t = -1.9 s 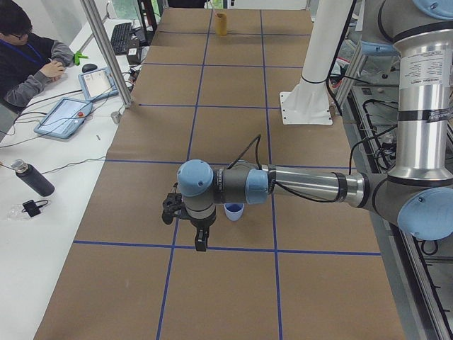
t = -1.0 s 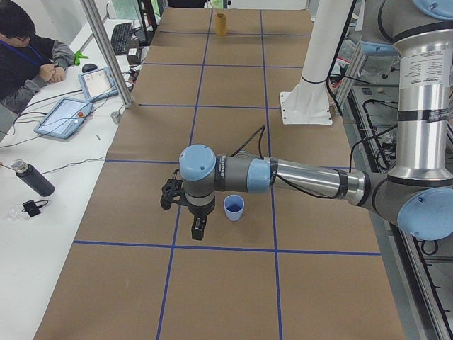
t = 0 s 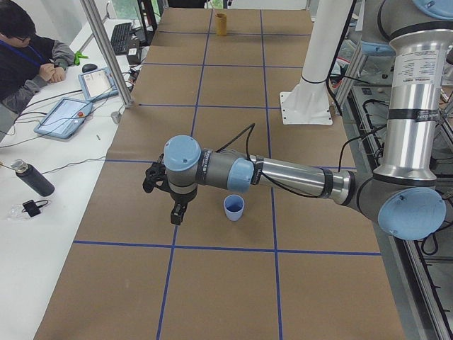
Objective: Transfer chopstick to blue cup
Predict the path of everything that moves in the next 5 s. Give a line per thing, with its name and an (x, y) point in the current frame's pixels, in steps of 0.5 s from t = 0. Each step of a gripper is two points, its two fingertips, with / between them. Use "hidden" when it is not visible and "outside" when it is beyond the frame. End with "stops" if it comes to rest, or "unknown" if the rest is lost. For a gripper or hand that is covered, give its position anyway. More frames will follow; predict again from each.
blue cup: (234, 208) (234, 208) (234, 208) (234, 208) (233, 208) (233, 208) hidden hidden hidden (225, 94) (228, 97)
robot's left gripper: (180, 220)/(189, 196) (195, 212)/(201, 189) (219, 218)/(224, 196) (229, 223)/(233, 203) (227, 224)/(231, 205) (229, 219)/(231, 209) (230, 199)/(231, 198) (215, 158)/(215, 157) (215, 116)/(215, 115) (223, 97)/(223, 97) (229, 100)/(229, 100)

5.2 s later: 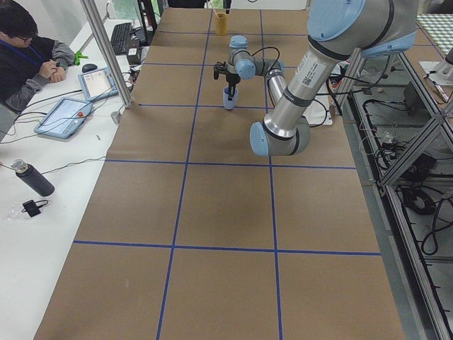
robot's left gripper: (230, 101)/(230, 101) (226, 101)/(227, 95) (208, 100)/(211, 88) (168, 142)/(178, 128) (145, 208)/(161, 189) (163, 251)/(178, 228) (168, 259)/(182, 234) stops
robot's right gripper: (232, 19)/(232, 13) (232, 19)/(232, 13) (232, 19)/(232, 13) (232, 18)/(231, 12) (232, 15)/(231, 9) (226, 13)/(226, 6) (218, 14)/(220, 8) (215, 14)/(217, 10) (215, 12)/(216, 12) (215, 5)/(216, 4) outside

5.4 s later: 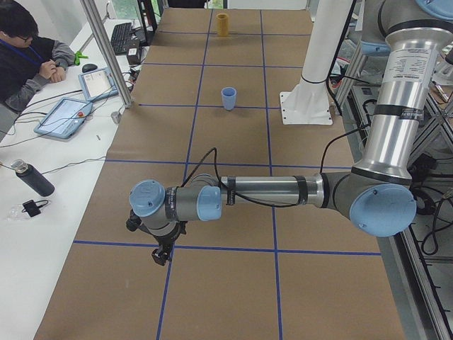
pink chopstick: hidden (209, 23) (214, 36) (221, 57) (228, 74) (230, 72) (232, 69) (227, 71) (224, 76) (223, 82) (223, 87)
robot's right gripper: outside (199, 3)/(200, 3) (200, 28)/(201, 28) (212, 50)/(212, 50) (219, 65)/(220, 65) (221, 73)/(222, 72) (223, 63)/(224, 62) (218, 55)/(218, 54) (211, 66)/(211, 66) (213, 75)/(214, 75) (207, 69)/(213, 64)

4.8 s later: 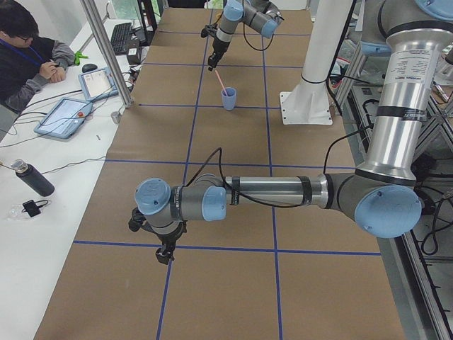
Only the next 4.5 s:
robot's left gripper: (171, 258)/(183, 233) (172, 258)/(183, 233) (178, 260)/(186, 233) (178, 259)/(186, 233) (180, 255)/(189, 229) (181, 251)/(190, 225) stops
robot's right gripper: (211, 74)/(215, 71) (199, 56)/(206, 49) (196, 31)/(198, 23) (215, 16)/(215, 9) (229, 11)/(229, 5) stops

